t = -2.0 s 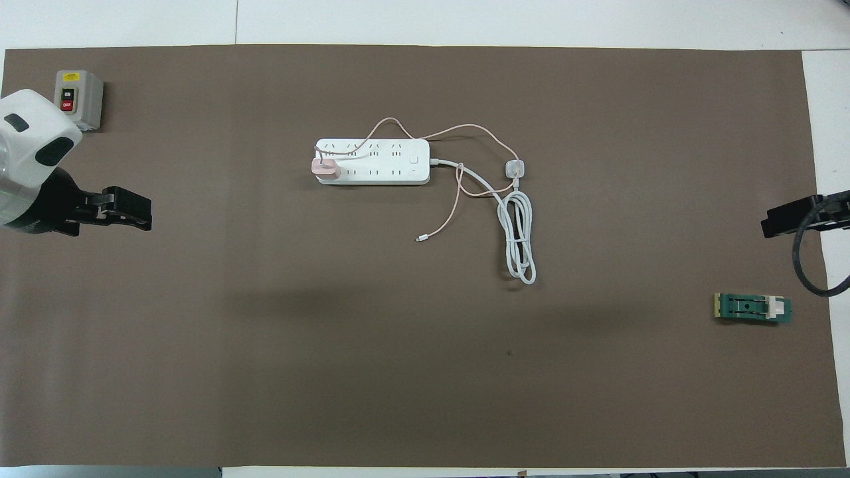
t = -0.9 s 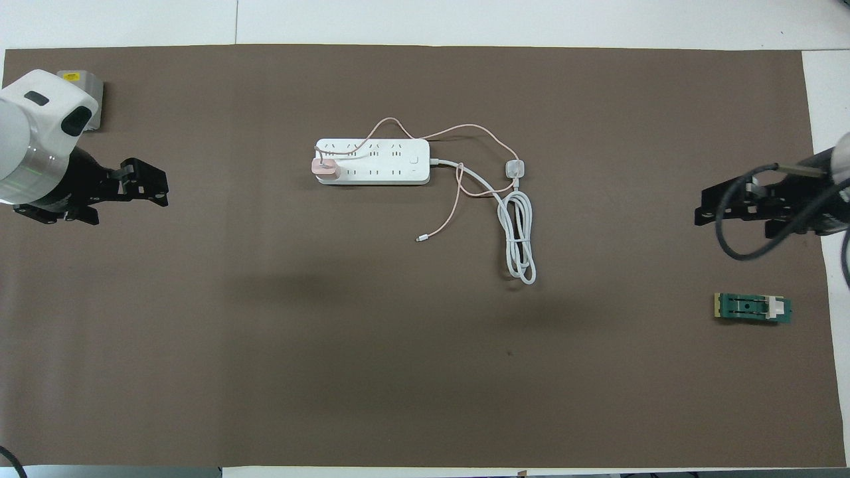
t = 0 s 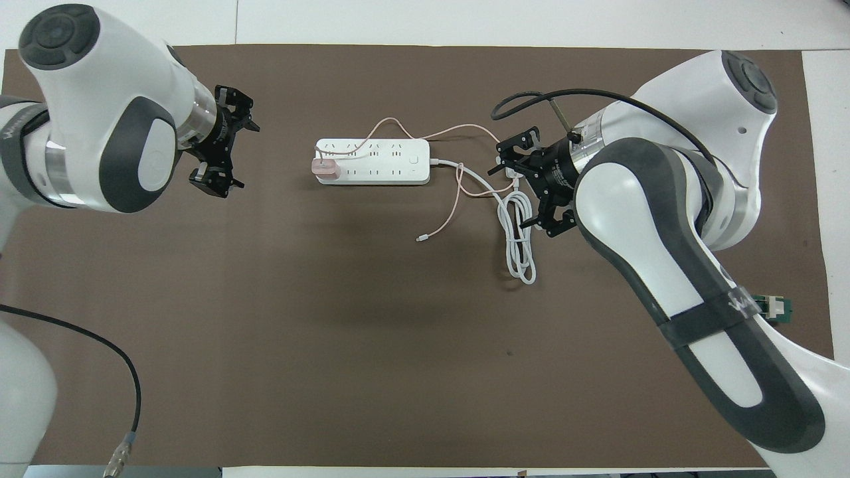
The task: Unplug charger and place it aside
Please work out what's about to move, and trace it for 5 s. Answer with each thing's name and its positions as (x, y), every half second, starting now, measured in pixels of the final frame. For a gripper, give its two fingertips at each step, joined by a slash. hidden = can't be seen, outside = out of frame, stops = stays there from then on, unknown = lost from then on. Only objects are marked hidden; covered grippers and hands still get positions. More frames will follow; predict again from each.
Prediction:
robot's left gripper: (252, 130)/(238, 181) (293, 136)/(295, 182) (306, 138)/(310, 184) (316, 139)/(320, 185) (326, 144)/(329, 190) (326, 152)/(329, 198) (330, 154)/(333, 198) (326, 158)/(328, 190) (326, 160)/(328, 177) stops
robot's right gripper: (518, 219)/(490, 170) (448, 209)/(435, 161) (432, 198)/(425, 153) (421, 185)/(414, 141) (413, 187)/(406, 144) stops

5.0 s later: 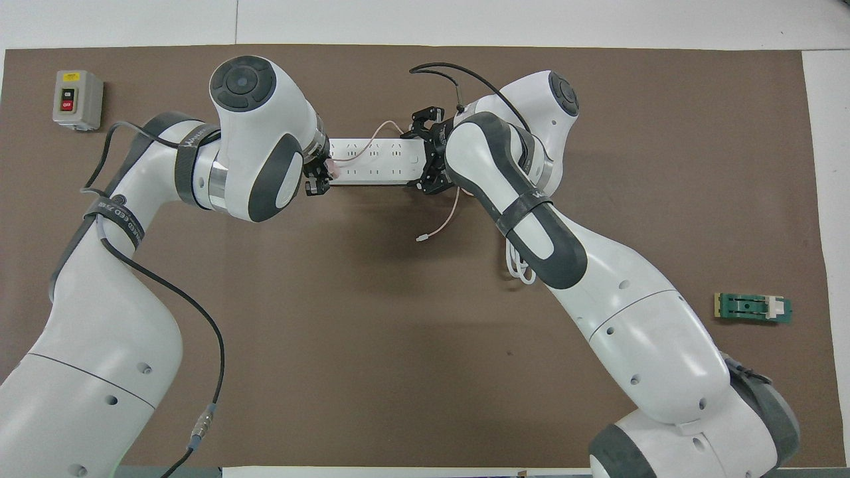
pink charger with cable: (324, 166) (306, 159) (288, 157) (192, 175) (149, 213) (145, 251) (150, 248) stops
robot's left gripper: (325, 159)/(326, 176) (303, 147)/(305, 166) (274, 146)/(271, 165) (209, 172)/(194, 186) (148, 218)/(128, 225) (161, 246)/(143, 252) (137, 247)/(91, 260) (86, 218)/(31, 232) (66, 181)/(5, 192) (82, 205)/(13, 213) (110, 209)/(42, 214)
robot's right gripper: (411, 182)/(405, 140) (411, 182)/(404, 140) (411, 182)/(404, 140) (411, 182)/(404, 140) (411, 182)/(404, 140) (408, 182)/(402, 139) (407, 177)/(400, 132) (411, 169)/(404, 120) (484, 155)/(471, 100) (611, 155)/(579, 102) (680, 156)/(631, 119)

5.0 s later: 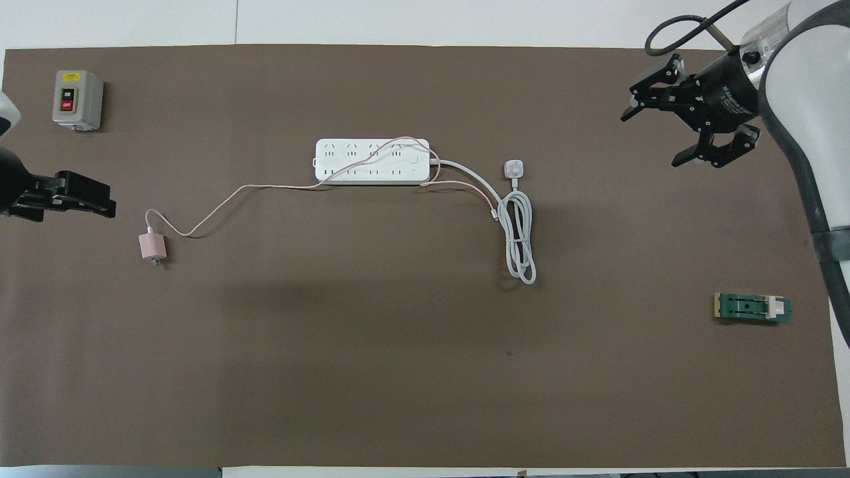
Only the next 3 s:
robot's left gripper: (107, 209)/(38, 214) (124, 224)/(56, 225) (132, 230)/(65, 233) stops
robot's right gripper: (677, 157)/(629, 118) (741, 137)/(678, 131) (833, 153)/(762, 162) (842, 205)/(771, 216) (848, 207)/(778, 219) stops

